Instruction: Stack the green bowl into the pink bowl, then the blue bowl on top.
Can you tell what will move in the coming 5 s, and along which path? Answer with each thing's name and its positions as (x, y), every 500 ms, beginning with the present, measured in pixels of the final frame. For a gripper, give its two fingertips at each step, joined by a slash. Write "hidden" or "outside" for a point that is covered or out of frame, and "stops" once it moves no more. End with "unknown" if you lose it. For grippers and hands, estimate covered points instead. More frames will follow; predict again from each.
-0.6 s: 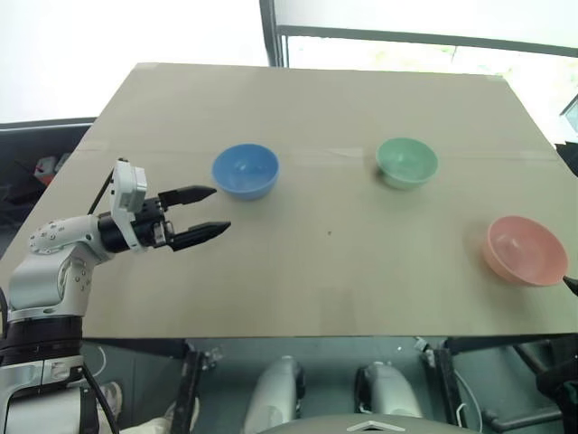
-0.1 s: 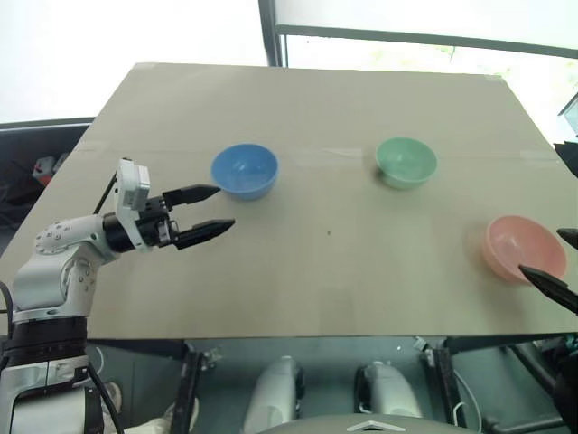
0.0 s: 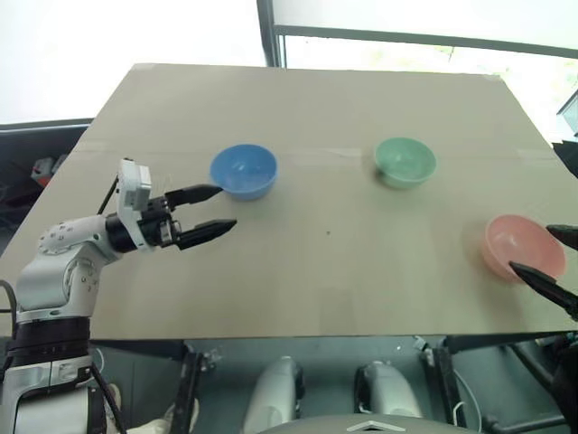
pink bowl: (524, 250) (521, 242) (506, 231) (433, 226) (360, 222) (343, 222) stops
green bowl: (406, 163) (406, 163) (406, 163) (406, 163) (406, 163) (404, 165) (402, 169) (396, 159) (407, 157) (388, 178) (353, 206)
left gripper: (223, 189)/(238, 221) (241, 202)/(247, 244) (256, 207)/(256, 256) (253, 187)/(265, 228) (249, 166)/(274, 201) (258, 156)/(281, 191) (262, 162)/(282, 194) (256, 165)/(279, 198) (261, 165)/(283, 199) (259, 179)/(278, 214) (256, 195)/(272, 232)
right gripper: (545, 227)/(508, 262) (522, 237)/(494, 256) (492, 242)/(471, 247) (436, 217)/(413, 237) (380, 192)/(356, 228) (386, 180)/(366, 208) (390, 176)/(381, 192) (387, 155)/(376, 172) (396, 175)/(387, 186) (376, 193)/(368, 208) (346, 217)/(342, 239)

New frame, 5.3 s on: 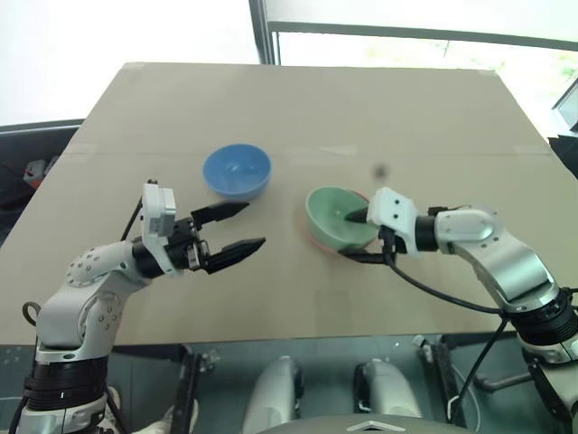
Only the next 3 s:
blue bowl: (238, 172) (241, 171) (251, 170) (288, 168) (326, 165) (347, 180) (348, 205)
left gripper: (249, 203)/(266, 239) (245, 188)/(269, 214) (253, 182)/(277, 204) (293, 179)/(310, 199) (332, 176)/(344, 195) (327, 149)/(344, 179) (295, 139)/(318, 176)
right gripper: (344, 218)/(338, 251) (357, 190)/(342, 225) (370, 170)/(350, 205) (395, 164)/(370, 195) (420, 158)/(389, 185) (431, 161)/(399, 187) (424, 176)/(392, 204)

